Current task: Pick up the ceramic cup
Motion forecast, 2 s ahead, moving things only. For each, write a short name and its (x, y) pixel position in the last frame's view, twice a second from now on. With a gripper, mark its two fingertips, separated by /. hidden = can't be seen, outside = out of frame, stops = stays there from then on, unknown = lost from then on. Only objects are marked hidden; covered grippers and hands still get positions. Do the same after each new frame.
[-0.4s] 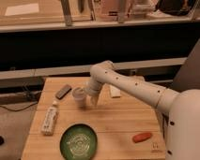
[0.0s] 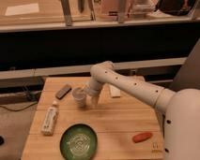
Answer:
robot's right gripper: (94, 107)/(79, 94) (94, 107)/(79, 94) (93, 108)/(78, 96) (88, 106)/(81, 100) (84, 103)/(83, 102)

